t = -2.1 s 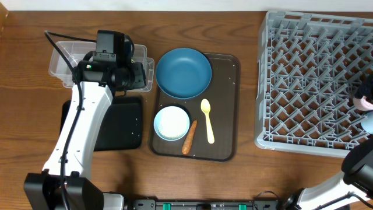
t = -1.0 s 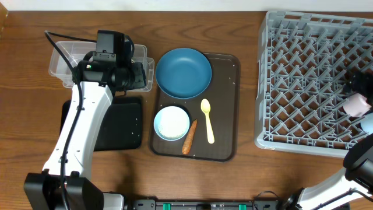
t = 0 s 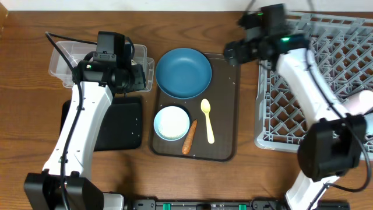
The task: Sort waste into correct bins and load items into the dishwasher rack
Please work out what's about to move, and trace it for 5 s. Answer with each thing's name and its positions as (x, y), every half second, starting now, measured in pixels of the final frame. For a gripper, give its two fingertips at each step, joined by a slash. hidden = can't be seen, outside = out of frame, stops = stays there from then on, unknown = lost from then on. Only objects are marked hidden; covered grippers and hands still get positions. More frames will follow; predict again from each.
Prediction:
dark blue plate: (184, 73) (184, 73) (188, 75) (190, 76) (242, 30) hidden hidden hidden hidden (359, 37) (358, 38)
robot's right gripper: (223, 53)/(248, 45) (205, 72)/(216, 69) (214, 72)/(217, 71) (217, 70)/(217, 70) (283, 19)/(283, 19) outside outside outside outside (369, 31)/(370, 30) (343, 41)/(372, 36)

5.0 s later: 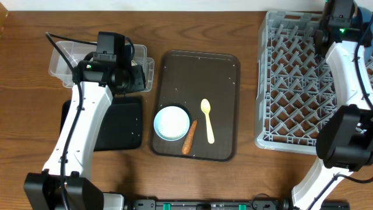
yellow spoon: (208, 120) (208, 120) (208, 120) (208, 120) (208, 120) (211, 120) (219, 110) (233, 92) (263, 95) (273, 99) (272, 106)
robot's left gripper: (133, 82)/(142, 81) (133, 82)/(142, 81) (133, 82)/(142, 81) (129, 84)/(139, 82) (121, 85)/(131, 83) stops
robot's right gripper: (343, 41)/(372, 36) (319, 24)/(358, 19) (249, 54)/(276, 45) (201, 98)/(222, 90) (197, 116)/(216, 110) (210, 118)/(216, 116) (214, 113)/(216, 113) (240, 78)/(241, 78) (272, 83)/(273, 83) (271, 92)/(277, 93) (267, 80)/(281, 81)

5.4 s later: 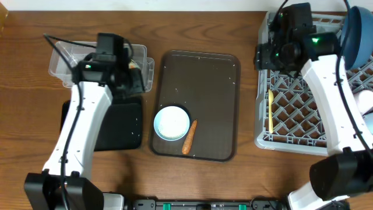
light blue bowl: (171, 123) (171, 122) (171, 121) (171, 120) (168, 113) (163, 111) (146, 106) (121, 104) (113, 105) (109, 104) (108, 103)
white rice: (173, 123) (172, 122) (172, 122) (171, 121) (168, 114) (163, 112) (145, 107) (119, 105) (107, 115) (102, 126) (103, 125)
robot's left gripper: (129, 86)/(144, 84) (168, 100)/(183, 101) (178, 111)/(192, 112) (184, 113)/(189, 113) (185, 113)/(186, 113) (181, 110)/(182, 110) (159, 100)/(160, 100) (130, 93)/(130, 93) (110, 98)/(110, 98) stops

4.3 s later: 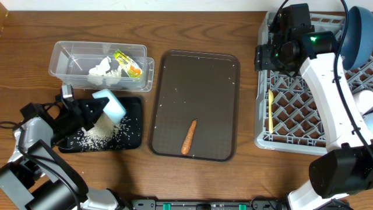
light blue bowl: (110, 106) (108, 103) (108, 104) (107, 103) (108, 102) (114, 102) (145, 85) (180, 88) (196, 92) (200, 87) (198, 85)
robot's left gripper: (108, 99)/(108, 99) (107, 99)/(107, 99) (107, 100)/(107, 99) (106, 97)/(106, 97) (107, 96)/(107, 96) (116, 97)/(116, 97) (154, 80)/(154, 79) (198, 87)/(198, 88) (194, 91)/(204, 93) (155, 102)/(168, 101) (151, 104)/(164, 102)
robot's right gripper: (256, 61)/(278, 62) (256, 62)/(278, 62) (256, 62)/(278, 62) (256, 62)/(278, 62) (256, 62)/(278, 63) (256, 62)/(278, 63) (255, 60)/(278, 61) (255, 61)/(278, 62) (255, 60)/(278, 61) (236, 59)/(261, 57) (209, 80)/(222, 77)

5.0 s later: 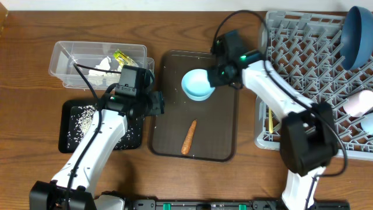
light blue bowl: (198, 85) hidden hidden hidden hidden hidden (319, 59) (319, 58) (323, 57) (322, 58) (311, 60)
robot's right gripper: (209, 80)/(222, 77) (216, 88)/(216, 88) (264, 41)/(264, 41) (348, 28)/(348, 28) (336, 44)/(336, 44) (330, 50)/(330, 50) (330, 58)/(330, 58) (332, 50)/(332, 50) (335, 47)/(335, 47) (333, 50)/(333, 50) (309, 55)/(317, 51)

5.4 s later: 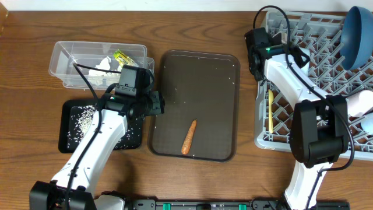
orange carrot: (189, 138) (189, 138) (189, 138) (189, 138) (189, 138) hidden (90, 113) (88, 117) (89, 122) stops
robot's left gripper: (151, 103)/(164, 102) (151, 103)/(164, 102) (166, 108)/(178, 110) (183, 136)/(194, 143) (185, 142)/(192, 146) (176, 133)/(179, 135) (111, 107)/(115, 106) (90, 122)/(92, 120) (93, 129)/(97, 125) (88, 121)/(102, 110) (119, 101)/(142, 99)
robot's right gripper: (294, 67)/(308, 59) (277, 58)/(303, 52) (262, 55)/(293, 52) (259, 56)/(289, 52) (259, 56)/(289, 53) (259, 57)/(289, 54) (259, 57)/(289, 54) (259, 57)/(289, 54) (259, 58)/(289, 55) (258, 56)/(288, 53) (275, 52)/(304, 54)

